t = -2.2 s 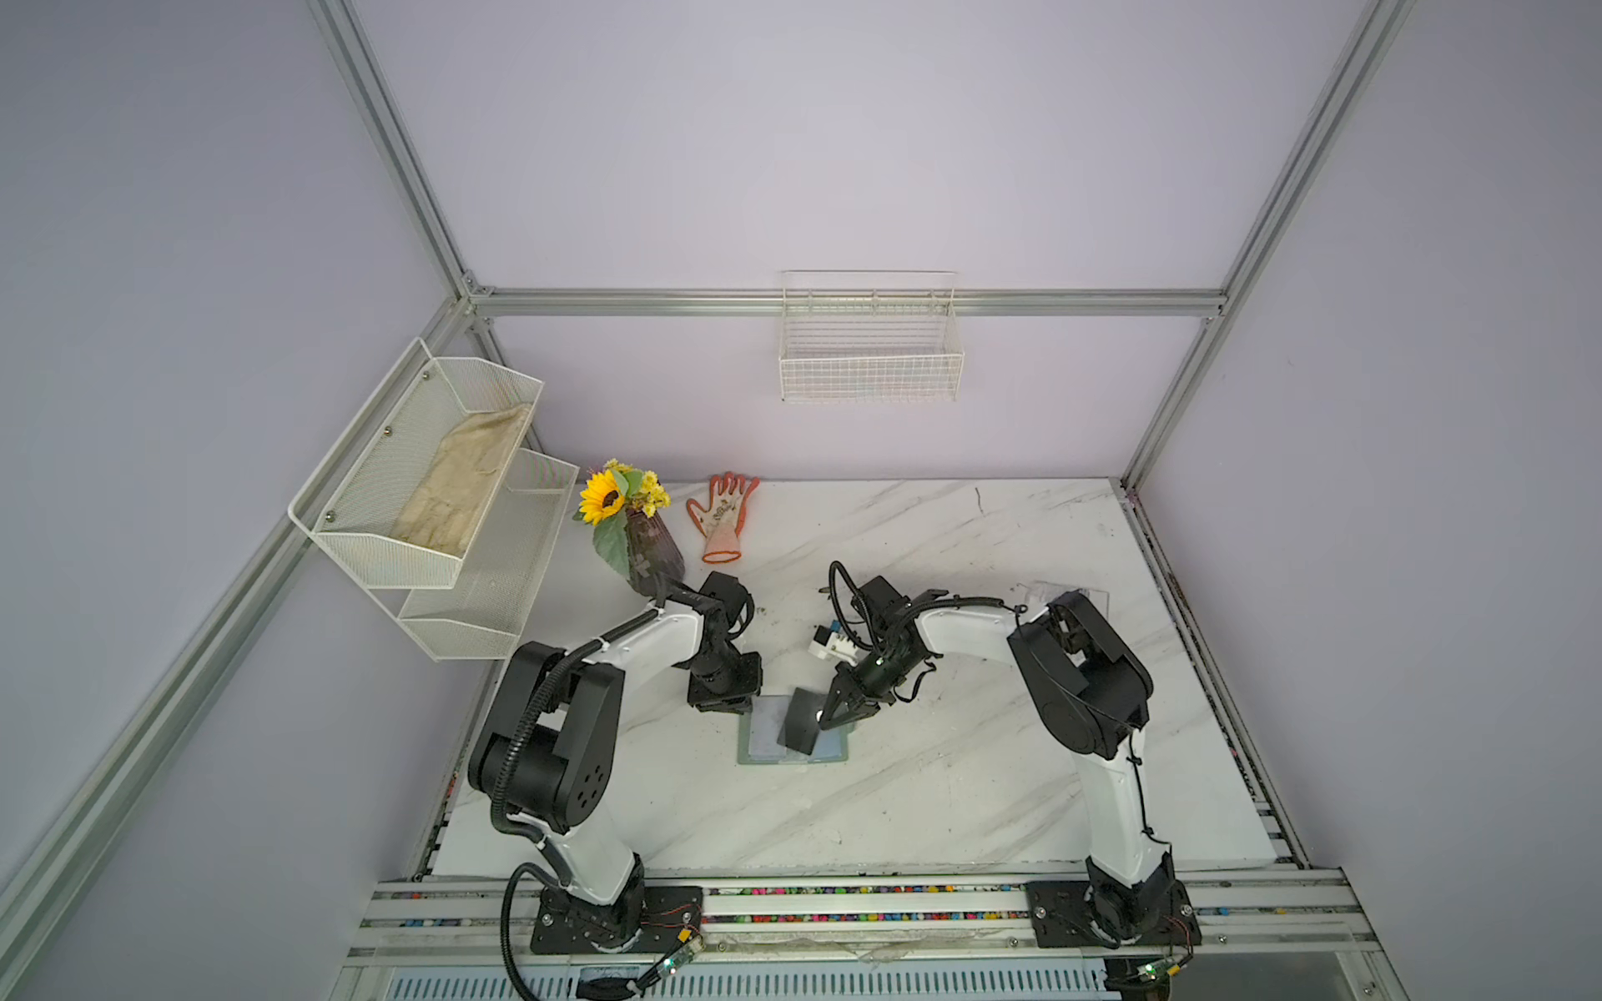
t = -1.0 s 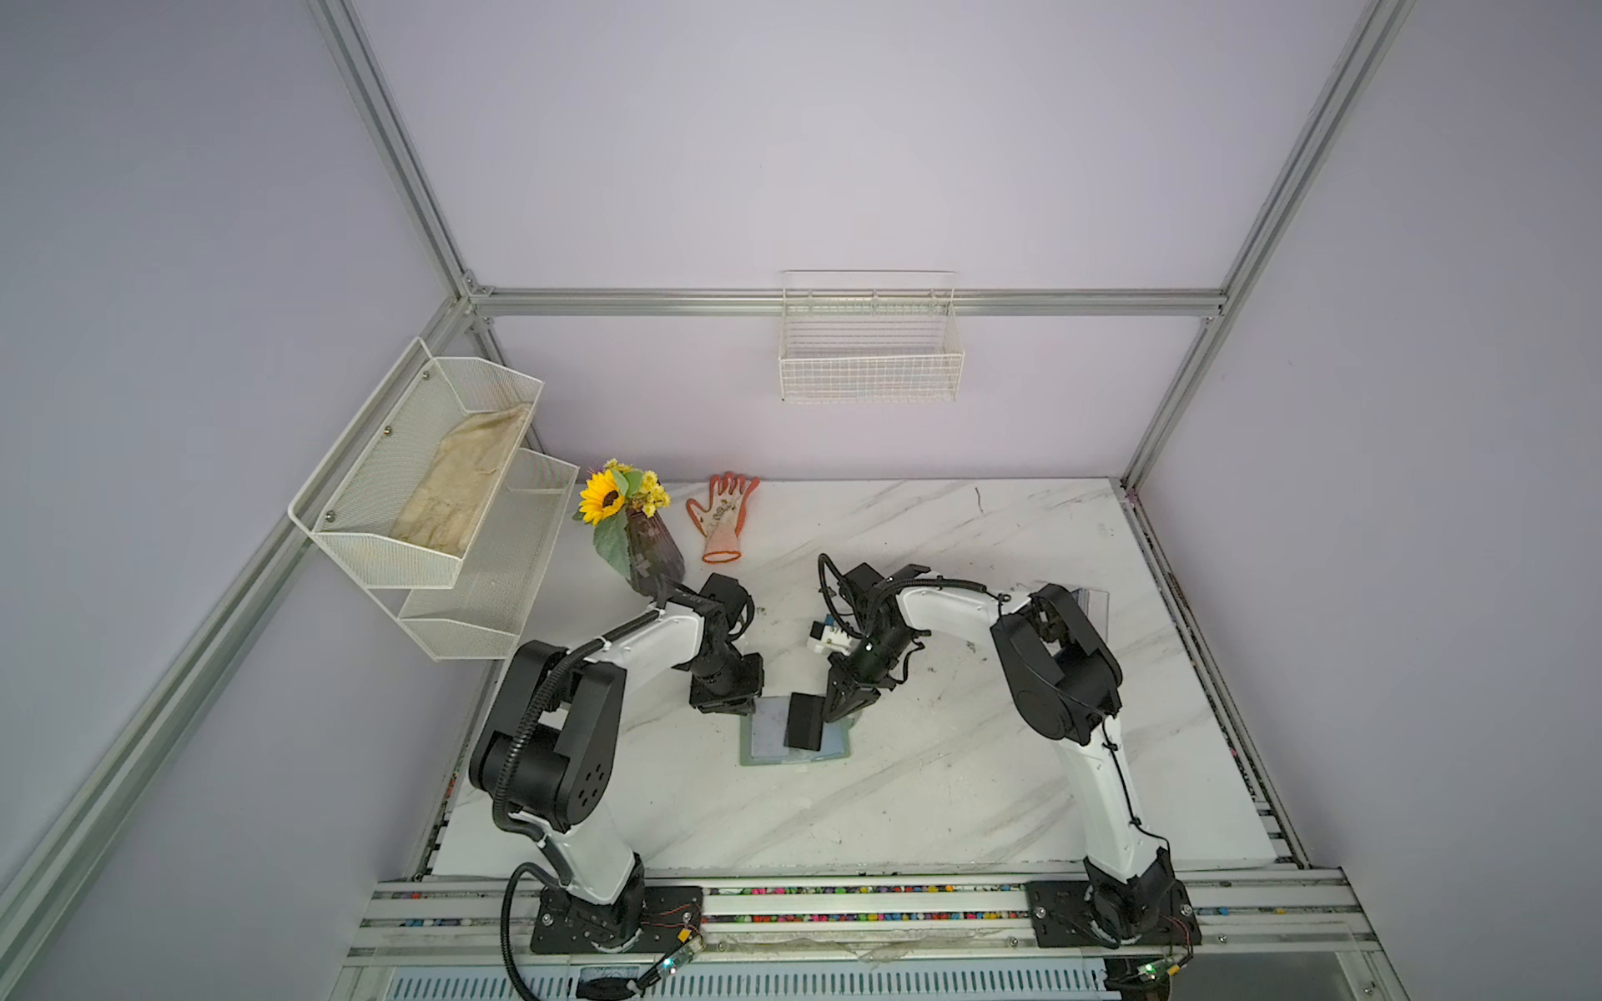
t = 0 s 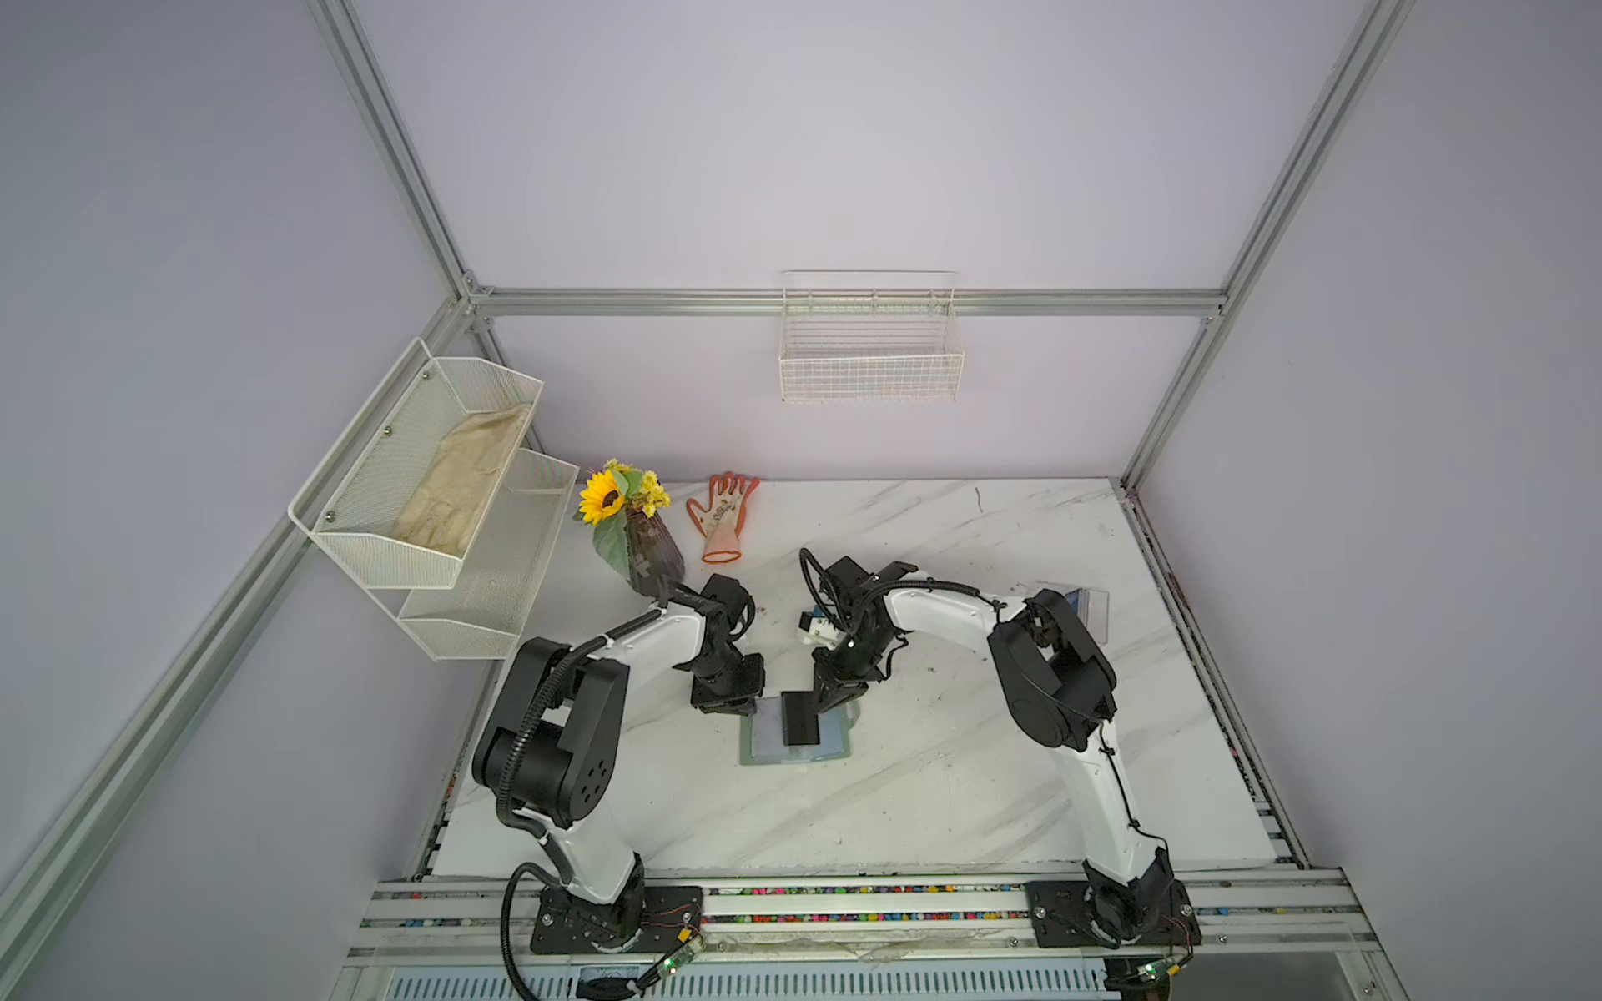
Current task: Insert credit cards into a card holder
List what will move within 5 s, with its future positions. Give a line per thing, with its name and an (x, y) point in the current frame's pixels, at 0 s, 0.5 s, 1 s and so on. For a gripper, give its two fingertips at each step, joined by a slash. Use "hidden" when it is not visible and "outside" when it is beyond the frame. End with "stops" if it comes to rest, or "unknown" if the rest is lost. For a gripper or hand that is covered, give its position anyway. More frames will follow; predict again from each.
robot's right gripper: (813, 711)/(818, 710) (812, 711)/(818, 710) (821, 708)/(829, 706) (789, 718)/(794, 717) (794, 725)/(798, 724) (794, 737)/(799, 736) (794, 685)/(806, 681) (801, 676)/(808, 674) (792, 676)/(798, 675) (792, 695)/(797, 694) (791, 696)/(795, 695)

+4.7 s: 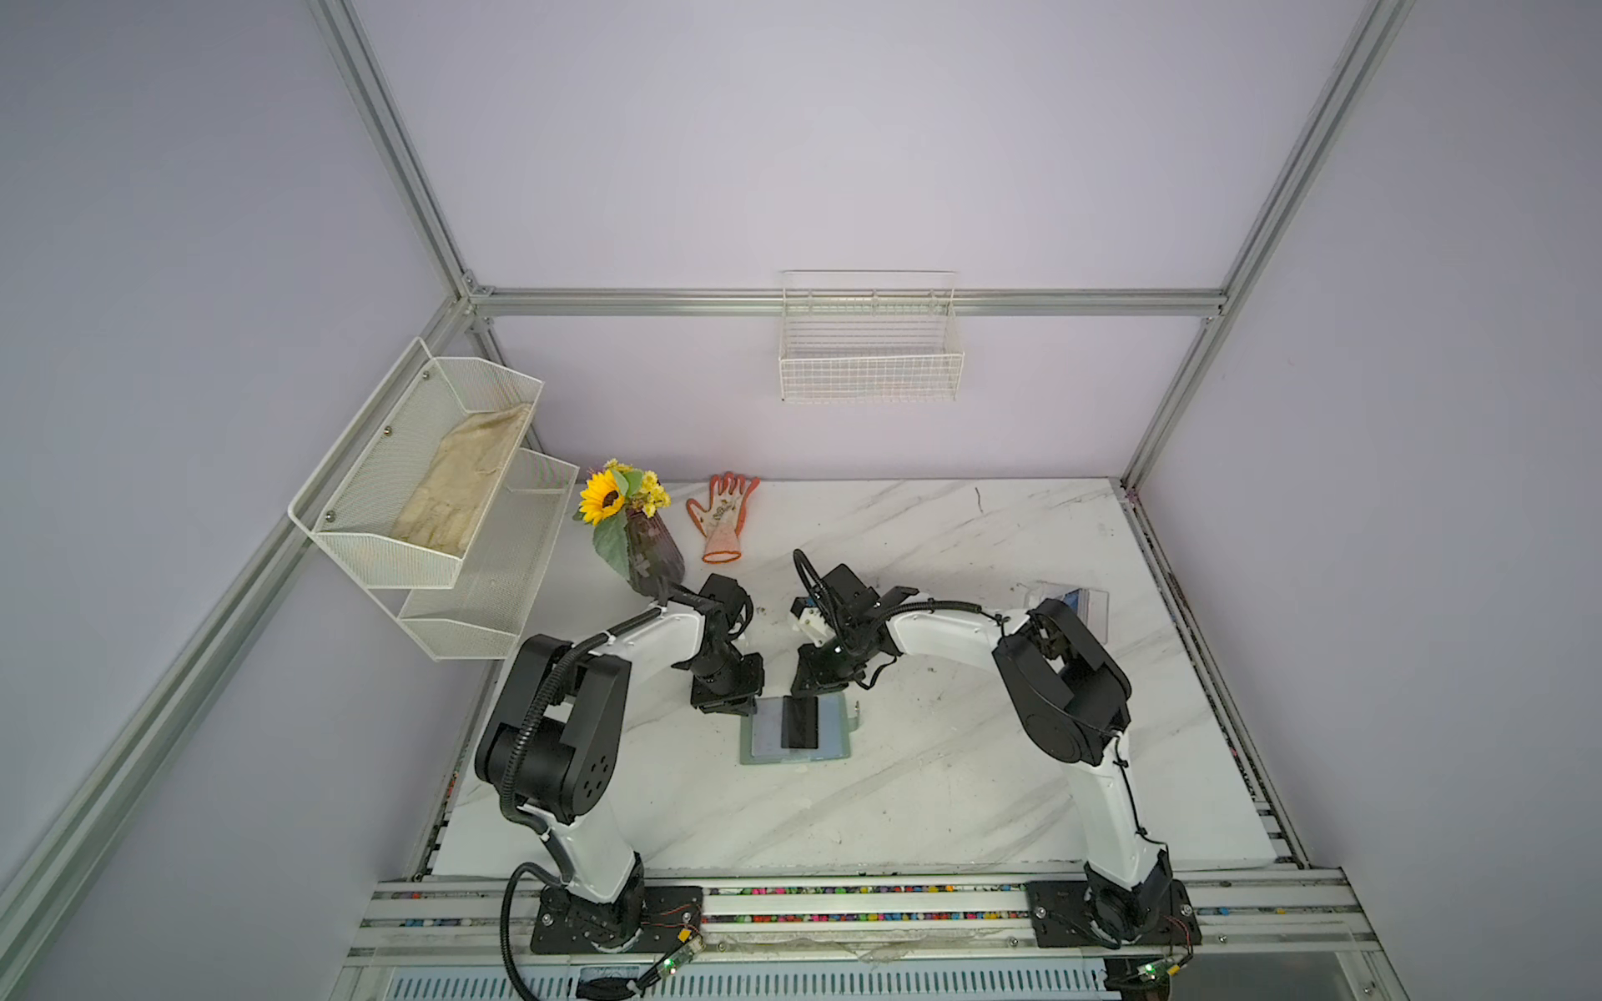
robot's right gripper: (792, 695)/(796, 694) (791, 697)/(795, 696) (790, 704)/(795, 702) (790, 706)/(795, 704) (788, 684)/(799, 681) (816, 733)/(822, 733) stops

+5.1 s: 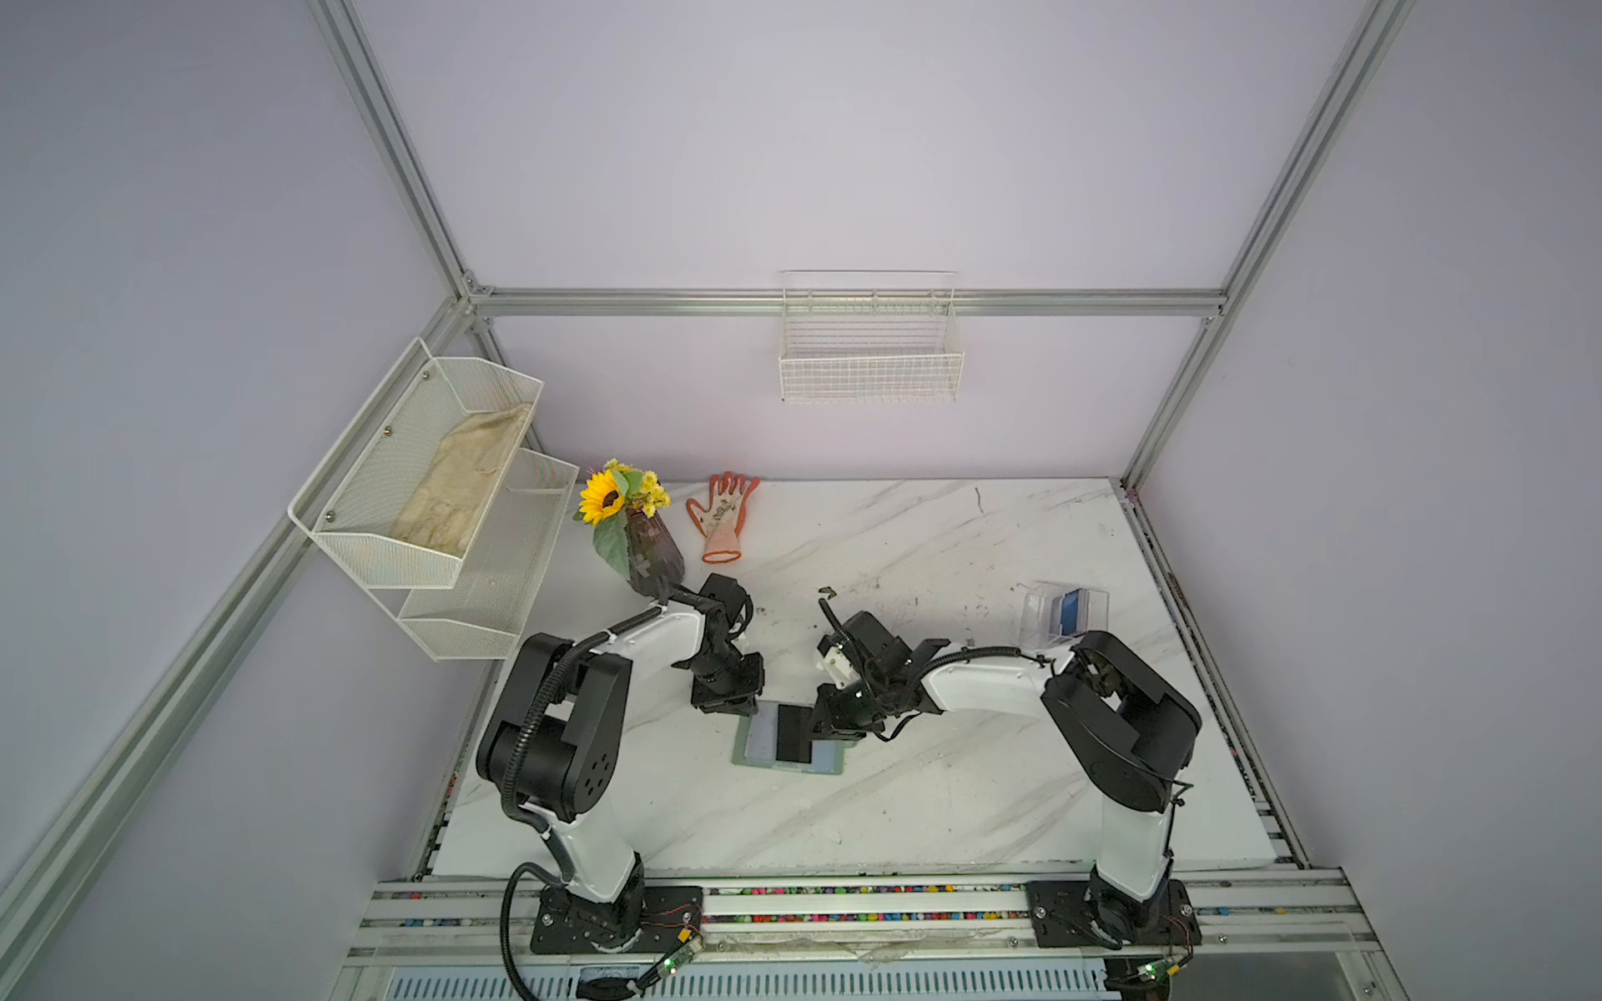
robot's left gripper: (752, 713)/(756, 712) (752, 713)/(756, 712) (755, 713)/(760, 712) (757, 706)/(762, 705) (774, 704)/(779, 704) (793, 711)/(797, 710) stops

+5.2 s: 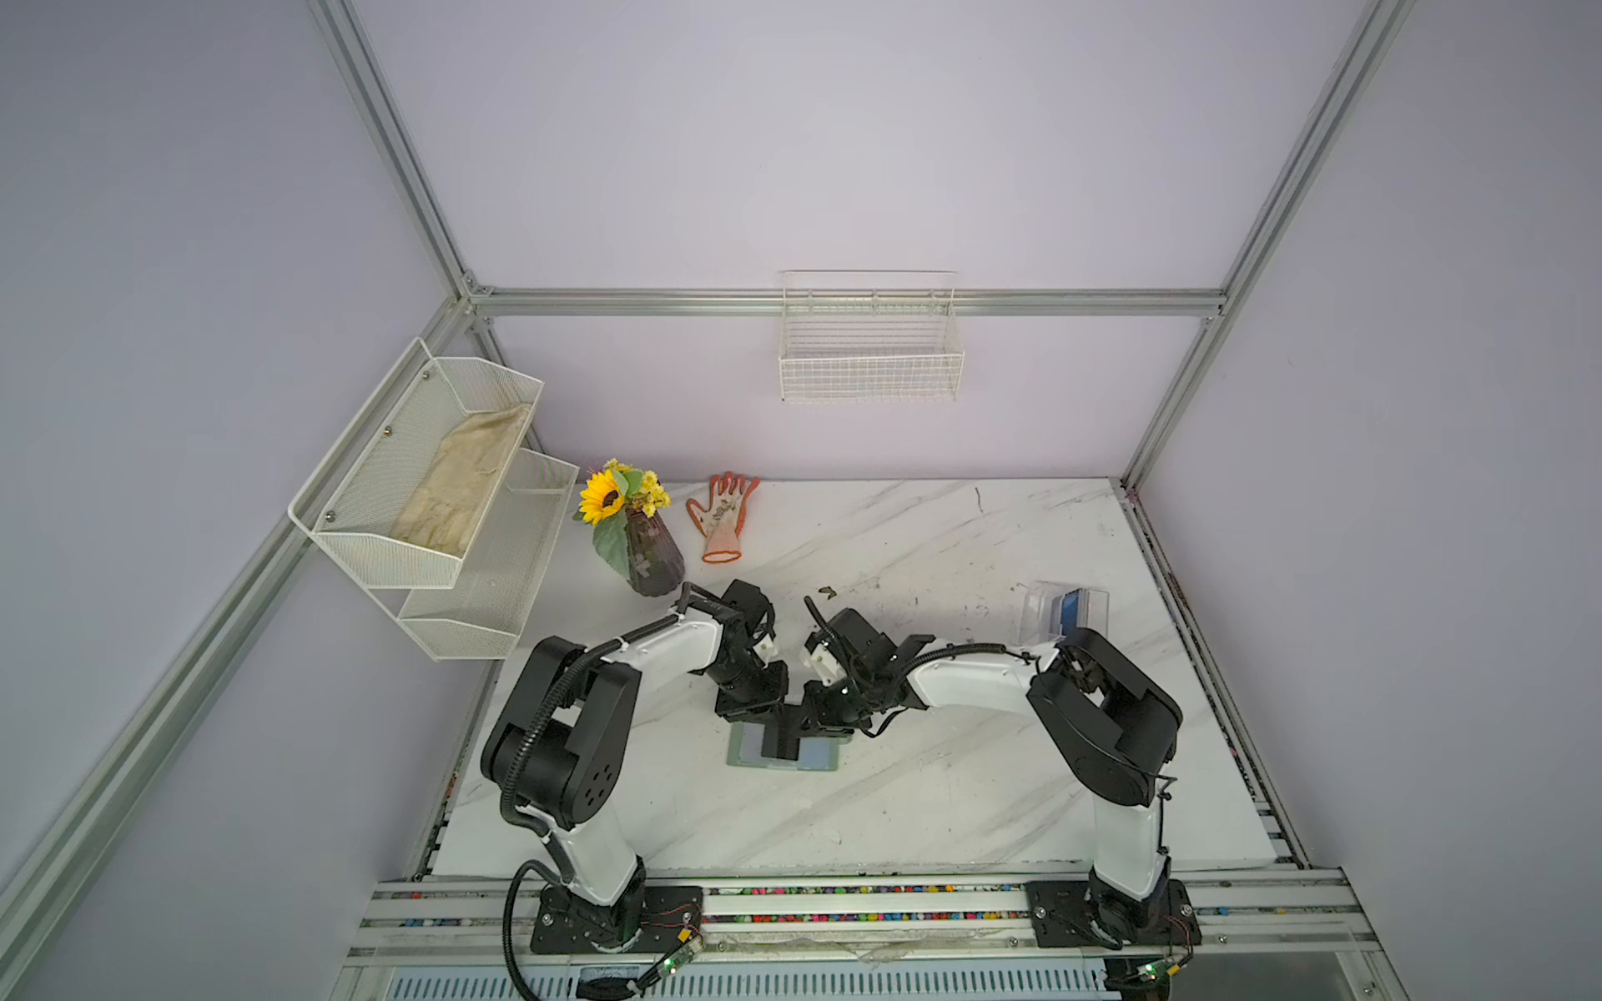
robot's left gripper: (781, 721)/(785, 720) (751, 714)/(755, 713) (747, 719)/(751, 719) (748, 715)/(752, 714) (749, 711)/(753, 711) (750, 711)/(754, 710) (751, 711)/(755, 710) (751, 711)/(755, 710) (750, 713)/(754, 712) (738, 704)/(742, 703) (736, 714)/(740, 713)

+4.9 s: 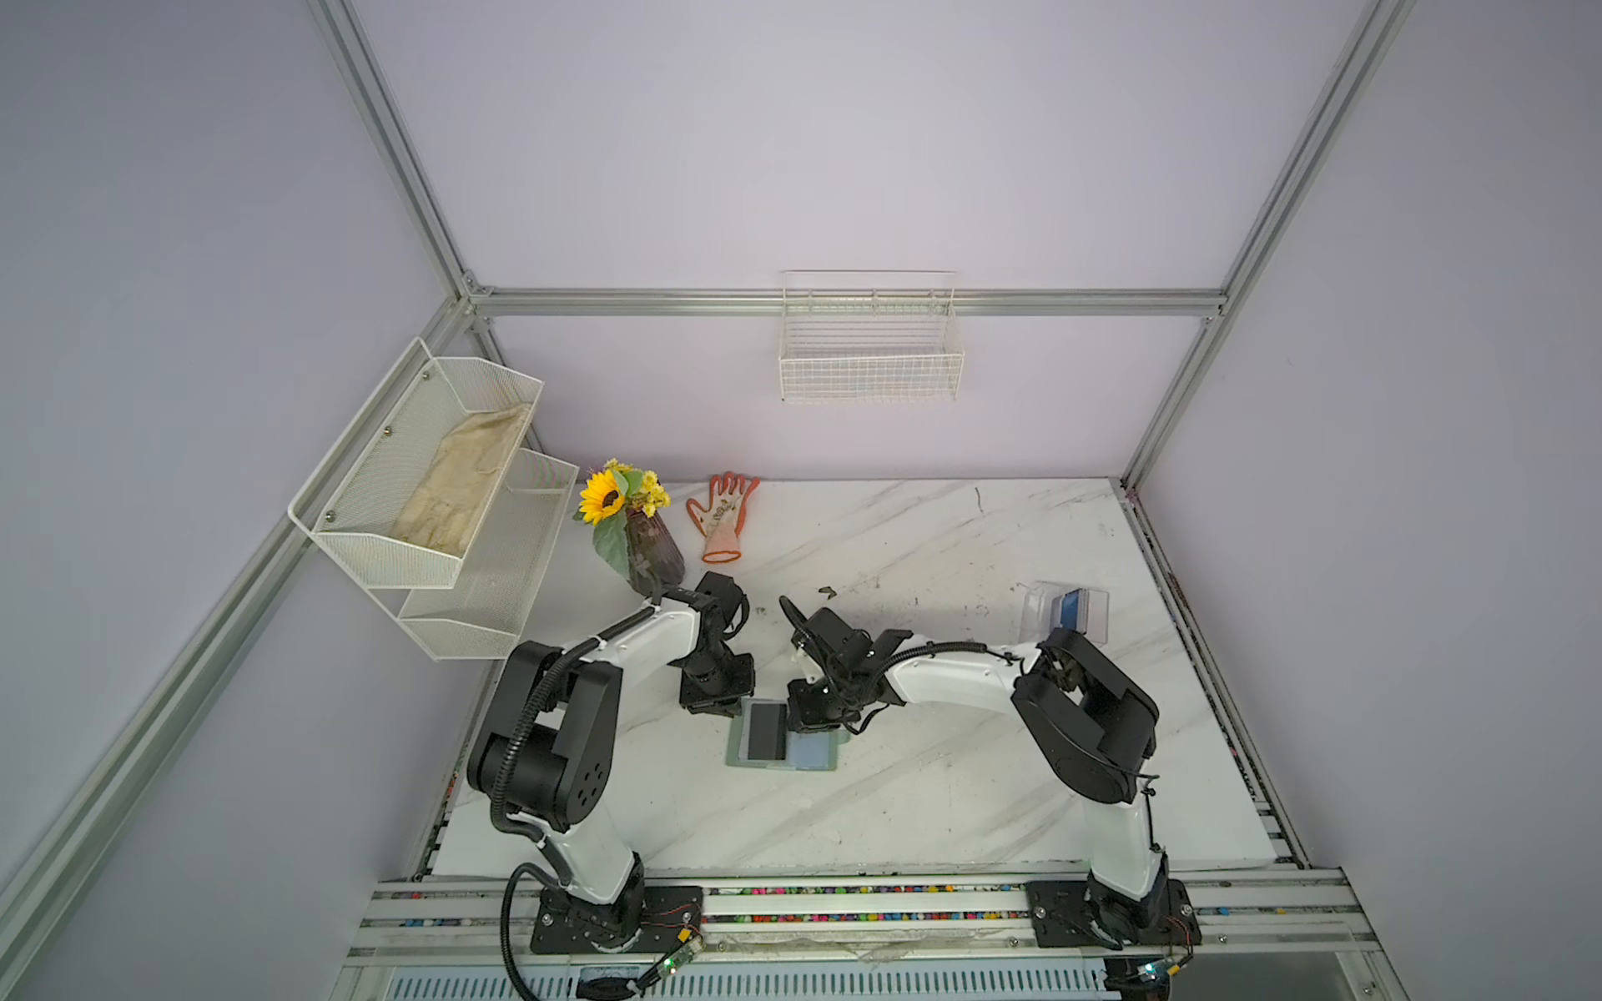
robot's right gripper: (788, 727)/(792, 727) (777, 736)/(780, 736) (784, 736)/(788, 735) (785, 740)/(790, 739) (768, 744)/(772, 743) (767, 743)/(777, 742) (814, 717)/(828, 715) (823, 734)/(837, 732) stops

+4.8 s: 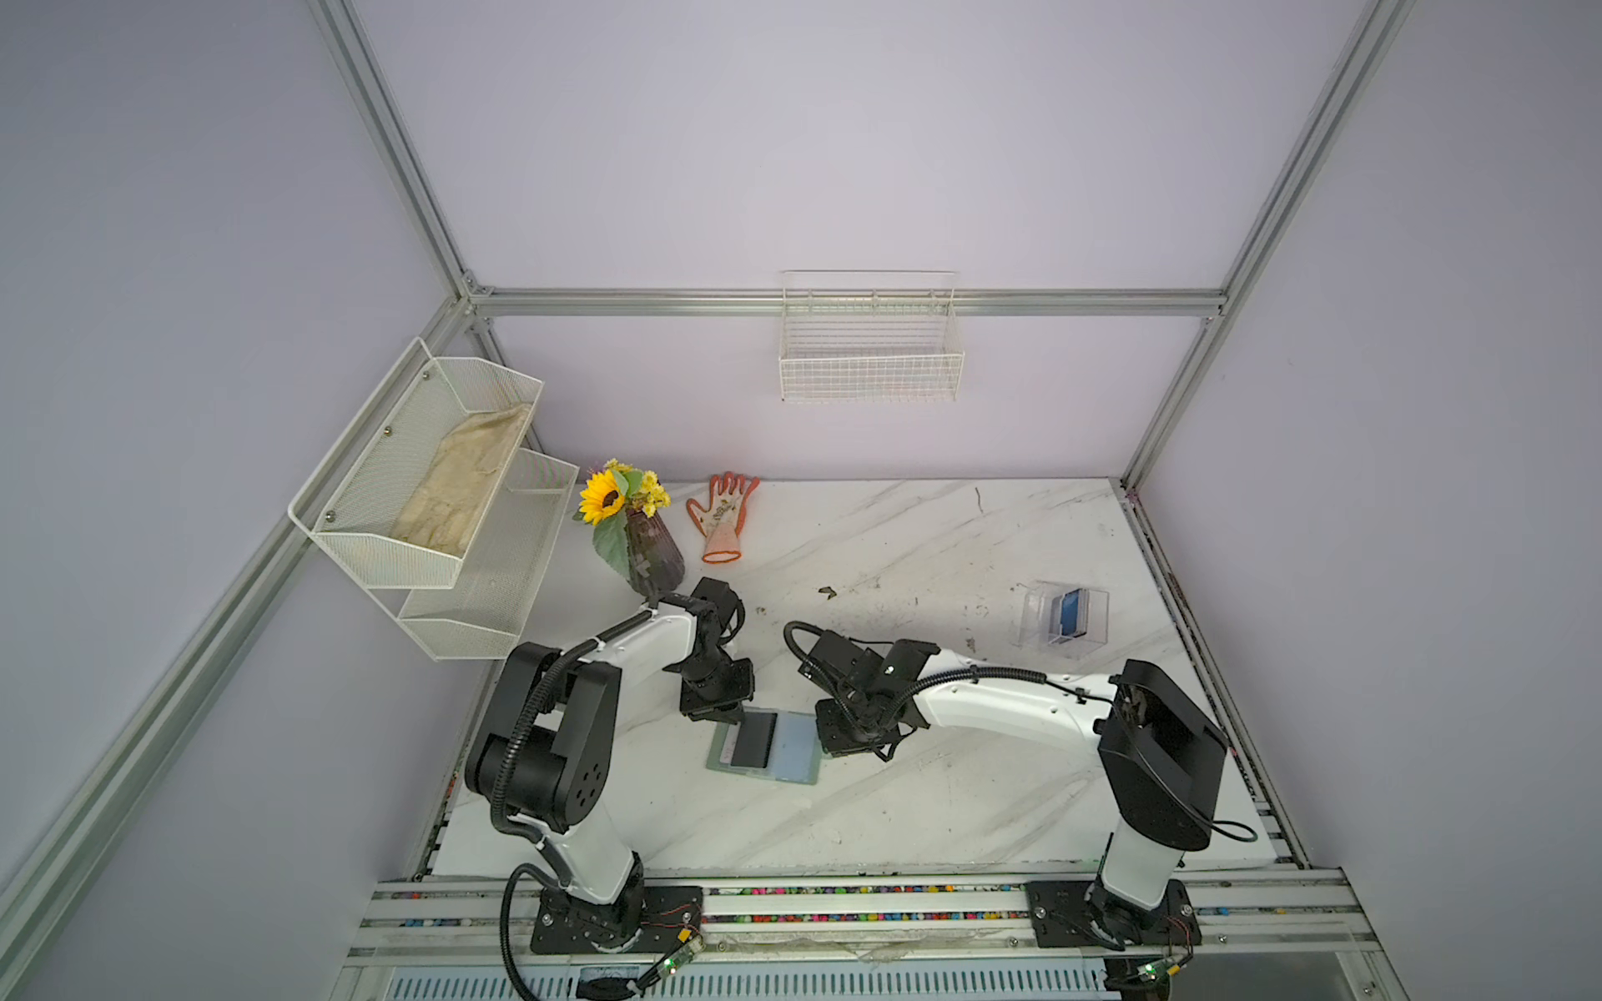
black credit card: (753, 738) (753, 738) (755, 738) (756, 738) (756, 738) (756, 738) (756, 738) (756, 738) (758, 738) (796, 728) (816, 721)
green card holder with clear sleeves: (766, 743) (766, 743) (766, 743) (766, 743) (766, 743) (766, 743) (766, 743) (766, 743) (766, 743) (811, 726) (834, 718)
robot's left gripper: (739, 721)/(743, 720) (739, 721)/(743, 720) (741, 720)/(746, 719) (742, 720)/(746, 719) (742, 720)/(746, 719) (742, 720)/(746, 719) (742, 720)/(747, 719) (742, 721)/(747, 720) (744, 721)/(748, 720) (780, 667)/(785, 666) (767, 708)/(774, 706)
robot's right gripper: (830, 743)/(844, 741) (835, 736)/(849, 735) (822, 751)/(837, 750) (824, 748)/(839, 748) (832, 746)/(848, 747) (831, 746)/(847, 747) (832, 740)/(844, 740) (833, 738)/(839, 738) (836, 736)/(836, 736) (877, 693)/(877, 693) (903, 691)/(903, 691)

